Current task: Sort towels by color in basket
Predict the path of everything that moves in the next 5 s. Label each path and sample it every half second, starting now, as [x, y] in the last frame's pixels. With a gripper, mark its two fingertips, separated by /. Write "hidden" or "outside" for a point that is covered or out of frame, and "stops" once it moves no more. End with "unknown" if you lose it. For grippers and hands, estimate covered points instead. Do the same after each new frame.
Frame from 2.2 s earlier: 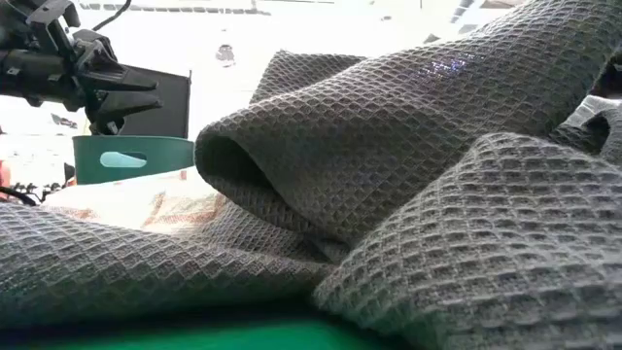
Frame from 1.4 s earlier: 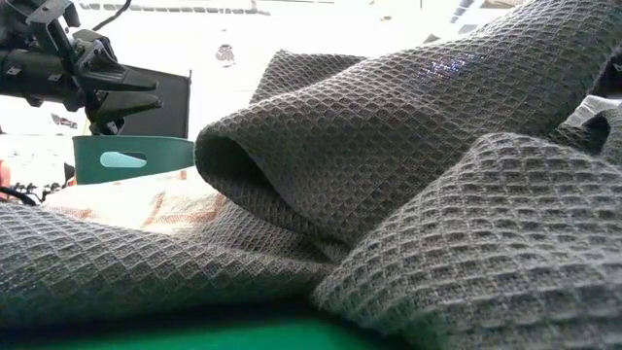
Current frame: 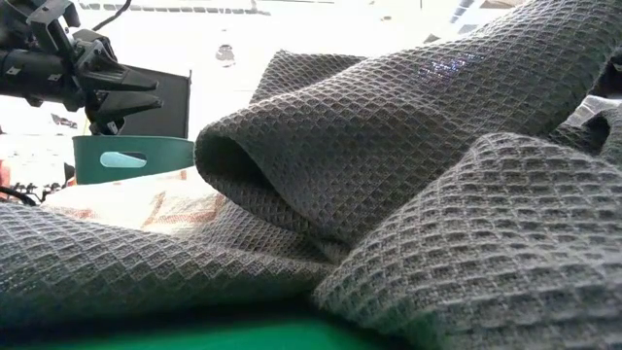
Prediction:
white plaid towel: [175, 204] [175, 204] [175, 204] [175, 204] [175, 204] [175, 204] [175, 204] [175, 204] [175, 204] [179, 206] [193, 196]
green basket: [145, 180] [145, 180] [145, 180] [133, 179] [126, 178] stops
robot's left gripper: [161, 104]/[158, 91] [161, 104]/[158, 91] [161, 104]/[158, 91] [160, 102]/[161, 85] [160, 96]/[160, 79] [130, 91]/[129, 76] [144, 66]/[141, 49] [236, 65]/[236, 38] [271, 116]/[286, 86] [290, 180]/[307, 160] [327, 143]/[328, 141]
robot's right gripper: [502, 80]/[499, 86] [502, 80]/[499, 86] [502, 79]/[499, 85] [499, 71]/[497, 77] [500, 57]/[497, 64] [495, 42]/[494, 49] [463, 26]/[464, 31] [442, 38]/[443, 44] [449, 21]/[450, 27] [430, 26]/[436, 53] [430, 30]/[437, 55]

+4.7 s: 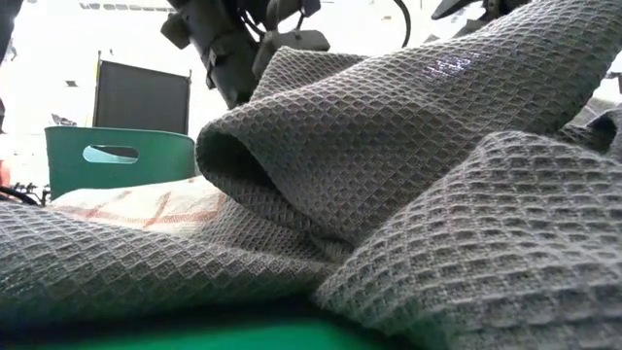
white plaid towel: [181, 207] [199, 191] [195, 123] [165, 78] [97, 68] [108, 71] [160, 77] [154, 78] [143, 78] [112, 75] [104, 82]
robot's left gripper: [301, 191]/[319, 173] [316, 77]/[317, 76] outside outside outside outside outside outside outside outside outside
robot's right gripper: [430, 25]/[437, 56] [432, 28]/[438, 49] [428, 18]/[434, 36] [418, 31]/[424, 48] [401, 38]/[409, 56] [398, 39]/[405, 56] [394, 34]/[401, 52] [398, 28]/[405, 47] [395, 33]/[402, 51] [395, 33]/[402, 51] [389, 24]/[396, 43]

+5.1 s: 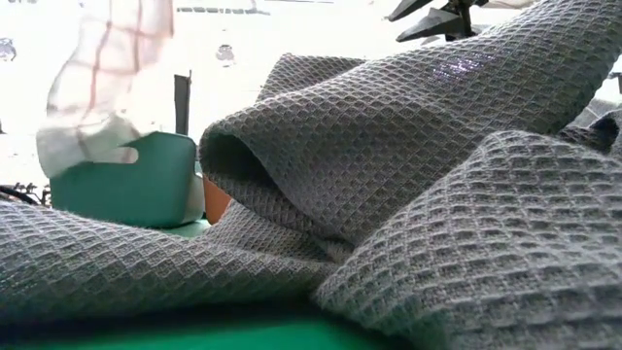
white plaid towel: [109, 86] [119, 112] [124, 119] [125, 137] [126, 155] [127, 178] [128, 190] [128, 190] hidden hidden hidden
robot's left gripper: outside [169, 57]/[169, 57] [181, 56]/[181, 56] [186, 51]/[186, 51] [177, 93]/[177, 93] [146, 170]/[146, 170] [142, 191]/[136, 189] [143, 151]/[143, 142] [244, 86]/[254, 72] [243, 82]/[254, 65] [237, 72]/[246, 53]
robot's right gripper: [389, 24]/[396, 43] [385, 4]/[391, 25] outside/[389, 20] outside/[390, 17] [381, 3]/[386, 24] [375, 6]/[379, 26] [368, 27]/[373, 43] [374, 51]/[378, 65] [431, 125]/[432, 135] [430, 169]/[429, 170] [417, 212]/[418, 212]

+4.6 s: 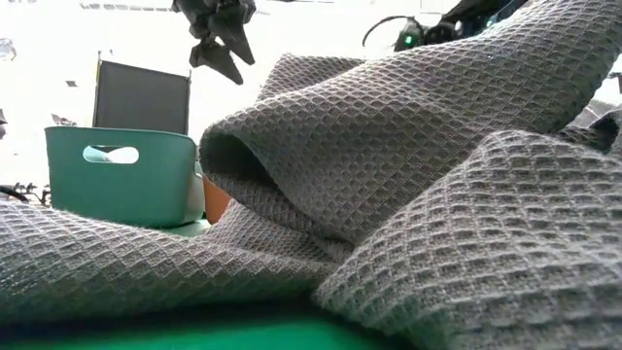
dark gray towel: hidden hidden hidden [368, 87] [381, 63] [374, 58] [294, 56] hidden hidden hidden hidden
robot's left gripper: [241, 82]/[251, 65] [235, 67]/[244, 48] [293, 48]/[304, 27] [352, 31]/[364, 6] [366, 11]/outside outside outside [298, 16]/[299, 15] [271, 82]/[272, 81] [275, 130]/[276, 130] [277, 196]/[278, 196]
robot's right gripper: [424, 173]/[423, 176] [415, 205]/[415, 205] [391, 87]/[391, 87] [369, 7]/[369, 8] outside outside outside outside outside outside/[394, 4] outside/[398, 2]

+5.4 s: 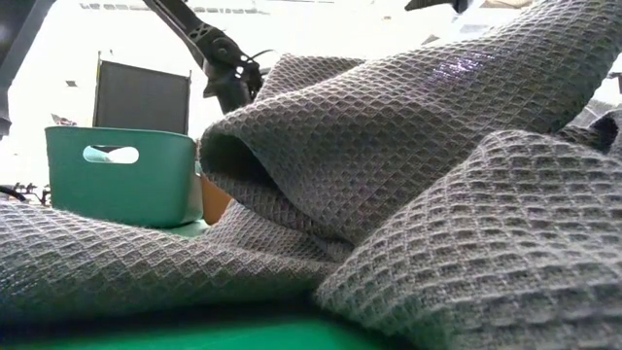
orange towel: hidden hidden hidden hidden hidden hidden hidden hidden [311, 112] [305, 114] [259, 115]
robot's left gripper: [273, 205]/[278, 204] [267, 162]/[274, 157] [256, 109]/[268, 100] [252, 73]/[268, 65] [236, 59]/[251, 51] [217, 46]/[233, 40] [215, 45]/[232, 38] [267, 50]/[279, 32] [292, 73]/[303, 51] [290, 91]/[294, 85] [254, 79]/[254, 79]
robot's right gripper: outside/[404, 14] [389, 60]/[394, 73] [373, 139]/[379, 148] [355, 202]/[361, 201] [349, 205]/[350, 198] [357, 224]/[360, 221] [374, 223]/[374, 223] [359, 96]/[359, 96] [317, 56]/[317, 56] [310, 56]/[311, 60] [316, 68]/[319, 89]

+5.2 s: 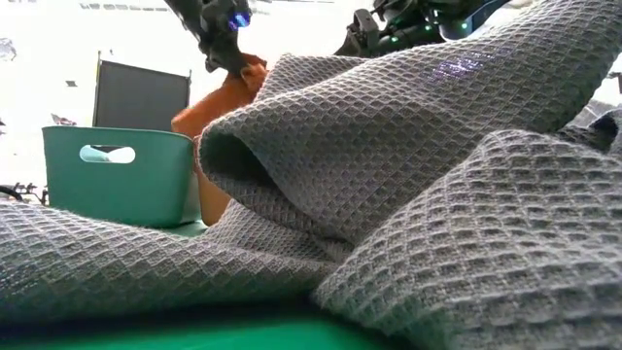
robot's left gripper: [251, 81]/[251, 81] [282, 160]/[282, 160] [277, 211]/[278, 211] [286, 168]/[291, 164] [253, 155]/[250, 148] [229, 186]/[219, 187] [241, 171]/[241, 171] [294, 125]/[294, 125] [280, 181]/[281, 180] [280, 176]/[287, 170] [284, 134]/[297, 120]
robot's right gripper: [316, 72]/[320, 92] [330, 92]/[336, 111] [333, 73]/[340, 92] [336, 72]/[342, 91] [335, 70]/[341, 89] [334, 71]/[341, 90] [337, 64]/[344, 84] [361, 40]/[367, 60] [377, 33]/[383, 54] [408, 50]/[411, 71] [466, 61]/[461, 85]

